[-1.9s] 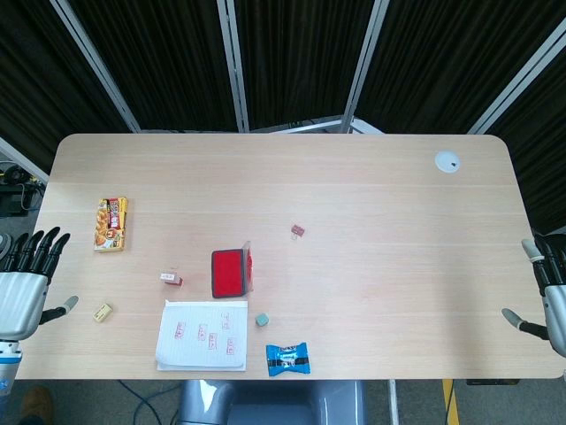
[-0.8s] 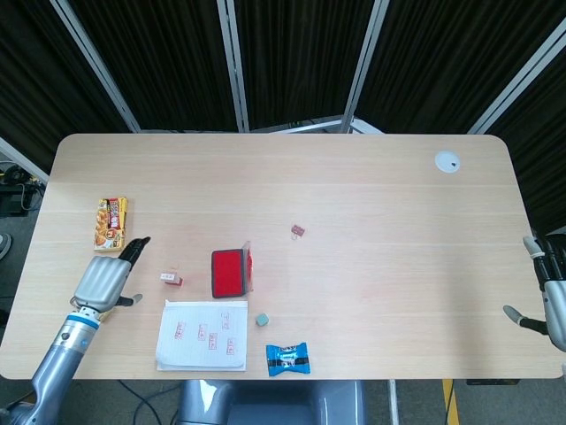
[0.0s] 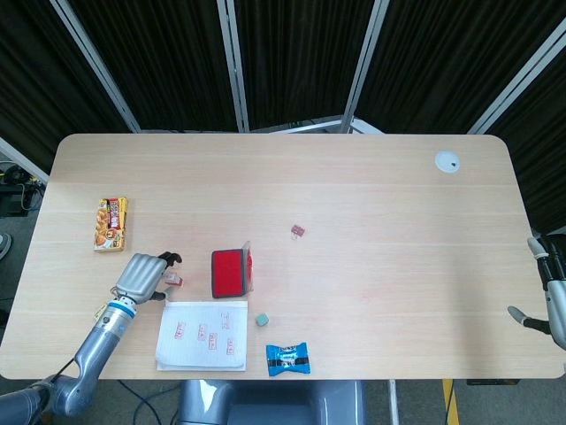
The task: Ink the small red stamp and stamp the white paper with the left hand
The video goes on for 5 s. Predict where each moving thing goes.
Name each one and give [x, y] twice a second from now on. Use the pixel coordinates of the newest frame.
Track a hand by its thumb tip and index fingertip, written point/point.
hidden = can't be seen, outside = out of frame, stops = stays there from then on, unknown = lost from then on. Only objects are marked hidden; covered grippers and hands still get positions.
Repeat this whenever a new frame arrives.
small red and white stamp: [172, 279] [172, 279] [172, 279] [171, 279] [175, 275] [208, 265] [218, 267] [223, 268] [225, 268] [221, 269] [218, 270]
left robot hand: [172, 289]/[180, 261] [172, 285]/[178, 268] [172, 282]/[176, 270] [172, 282]/[174, 272] [177, 278]/[178, 269] [210, 268]/[211, 259] [220, 269]/[222, 260] [225, 271]/[226, 262] [227, 271]/[228, 261] [225, 271]/[225, 262] [221, 273]/[222, 264]
right robot hand: [509, 308]/[530, 239] [508, 308]/[529, 239] [509, 308]/[530, 239] [510, 307]/[530, 239] [511, 307]/[531, 239] [515, 305]/[537, 236] [523, 305]/[547, 238] stops

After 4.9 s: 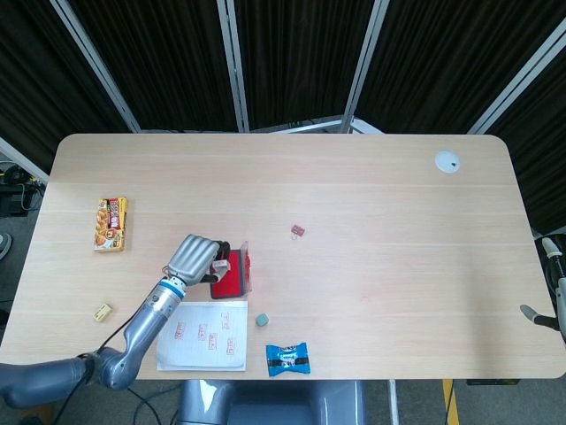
small red and white stamp: [222, 266] [203, 289] [201, 309] [203, 313] [204, 316] [204, 316] [203, 316] [199, 304] [185, 282] [174, 276] [176, 278]
left robot hand: [225, 268]/[225, 259] [206, 292]/[207, 284] [203, 313]/[206, 304] [207, 317]/[209, 308] [208, 320]/[210, 311] [208, 321]/[210, 312] [207, 319]/[210, 311] [202, 307]/[204, 299] [189, 285]/[188, 276] [178, 278]/[177, 269] [180, 280]/[179, 271]

